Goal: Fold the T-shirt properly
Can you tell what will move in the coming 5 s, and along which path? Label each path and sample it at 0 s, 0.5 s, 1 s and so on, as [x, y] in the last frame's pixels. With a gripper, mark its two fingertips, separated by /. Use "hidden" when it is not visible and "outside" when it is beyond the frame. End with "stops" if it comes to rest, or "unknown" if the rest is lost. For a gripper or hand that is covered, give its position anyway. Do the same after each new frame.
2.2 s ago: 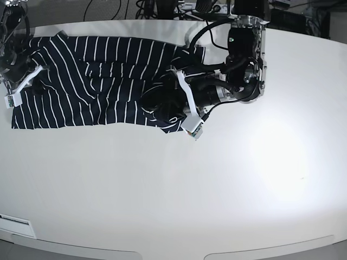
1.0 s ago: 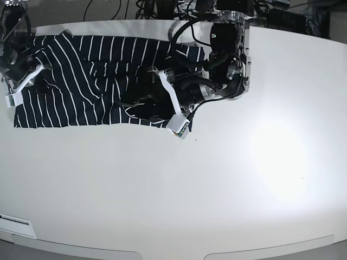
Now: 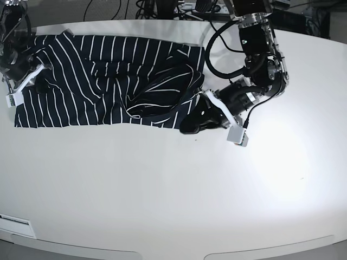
navy striped T-shirt: [106, 82] [107, 83] [107, 83] [107, 83] [107, 83] [107, 83] [107, 83] [107, 83] [100, 81] stops
robot's left gripper: [182, 132]/[181, 132] [143, 84]/[143, 84] [117, 70]/[117, 69] [193, 115]/[192, 115] [186, 107]/[185, 107] [159, 102]/[159, 102] [155, 105]/[155, 104] [200, 112]/[200, 112] [170, 99]/[170, 99] [133, 82]/[133, 82] [132, 101]/[131, 100]

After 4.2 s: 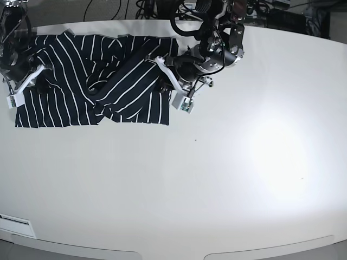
navy striped T-shirt: [95, 80] [97, 80] [99, 80] [115, 83] [135, 87] [143, 89] [144, 89] [144, 89] [145, 89] [137, 93] [113, 104]
robot's left gripper: [155, 93]/[154, 93] [117, 81]/[117, 80] [157, 100]/[156, 100] [193, 101]/[193, 101] [235, 111]/[234, 111] [227, 109]/[227, 108] [233, 108]/[233, 108] [233, 108]/[233, 108] [233, 108]/[233, 108] [231, 137]/[213, 127] [234, 130]/[216, 120]
robot's right gripper: [53, 83]/[51, 83] [53, 83]/[52, 83] [54, 82]/[52, 83] [63, 83]/[61, 84] [69, 98]/[61, 101] [67, 92]/[54, 96] [55, 93]/[41, 95] [84, 90]/[72, 92] [104, 85]/[95, 88] [92, 91]/[90, 92] [38, 113]/[36, 114]

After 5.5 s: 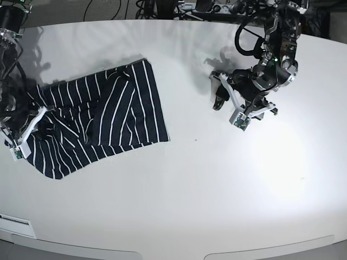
navy striped T-shirt: [90, 116] [116, 118] [134, 116] [151, 105] [157, 99] [160, 96] [152, 100] [143, 101] [141, 101] [140, 105] [144, 112]
robot's left gripper: [232, 120]/[215, 111] [230, 118]/[213, 108] [230, 118]/[213, 109] [230, 120]/[213, 110] [230, 127]/[230, 127] [175, 99]/[174, 98] [189, 76]/[188, 76] [213, 116]/[213, 116] [167, 67]/[167, 67] [168, 72]/[168, 72] [178, 122]/[178, 121]
robot's right gripper: [45, 136]/[43, 137] [100, 136]/[98, 138] [127, 135]/[125, 136] [193, 66]/[184, 89] [168, 135]/[167, 135] [160, 154]/[159, 155] [146, 148]/[145, 148] [117, 136]/[117, 136] [104, 154]/[103, 154] [105, 135]/[104, 136] [104, 98]/[103, 98]

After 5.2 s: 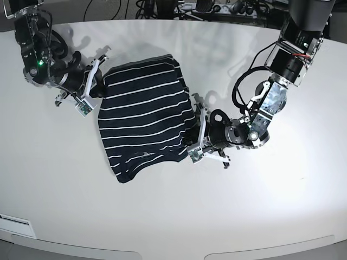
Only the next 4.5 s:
robot's left gripper: [184, 141]/[184, 141] [188, 173]/[188, 173] [168, 140]/[168, 140] [173, 126]/[173, 125] [184, 153]/[183, 153] [184, 91]/[184, 91] [201, 12]/[200, 12] outside outside outside
robot's right gripper: [109, 84]/[109, 85] [78, 96]/[77, 96] [91, 111]/[90, 112] [110, 90]/[110, 90] [107, 101]/[106, 101] [97, 76]/[96, 77] [92, 24]/[91, 25] outside outside outside

